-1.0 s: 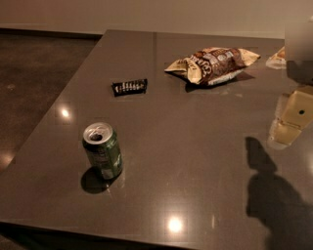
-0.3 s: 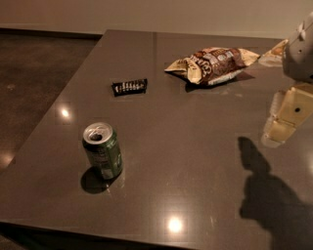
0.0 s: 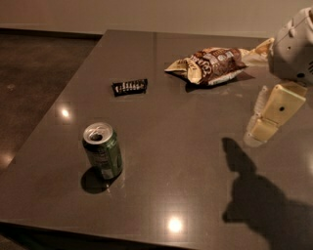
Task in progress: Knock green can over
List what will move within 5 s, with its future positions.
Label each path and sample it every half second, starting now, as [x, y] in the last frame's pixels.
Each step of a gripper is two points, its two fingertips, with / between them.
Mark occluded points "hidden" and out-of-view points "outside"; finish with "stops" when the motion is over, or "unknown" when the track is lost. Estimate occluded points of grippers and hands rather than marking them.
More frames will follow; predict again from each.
green soda can: [103, 151] [103, 151] [103, 151] [103, 151] [103, 151] [103, 151] [103, 151] [103, 151] [103, 151] [112, 143] [130, 128]
robot gripper: [250, 143]/[244, 60] [214, 152]/[214, 71] [186, 157]/[190, 78] [162, 160]/[168, 81] [137, 163]/[146, 85] [125, 174]/[131, 93] [113, 185]/[115, 101] [105, 182]/[105, 111] [97, 168]/[98, 128] [105, 159]/[107, 119] [124, 142]/[126, 104]

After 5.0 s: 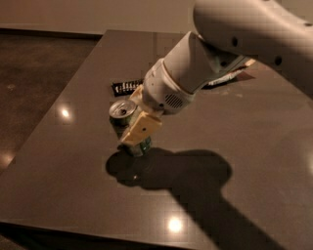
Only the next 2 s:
green soda can: [130, 128] [156, 118] [176, 115] [183, 119] [182, 124]
robot gripper: [124, 142]/[126, 104] [151, 131]/[151, 94] [171, 127]/[170, 92] [181, 133]/[179, 99] [180, 141]/[179, 107]

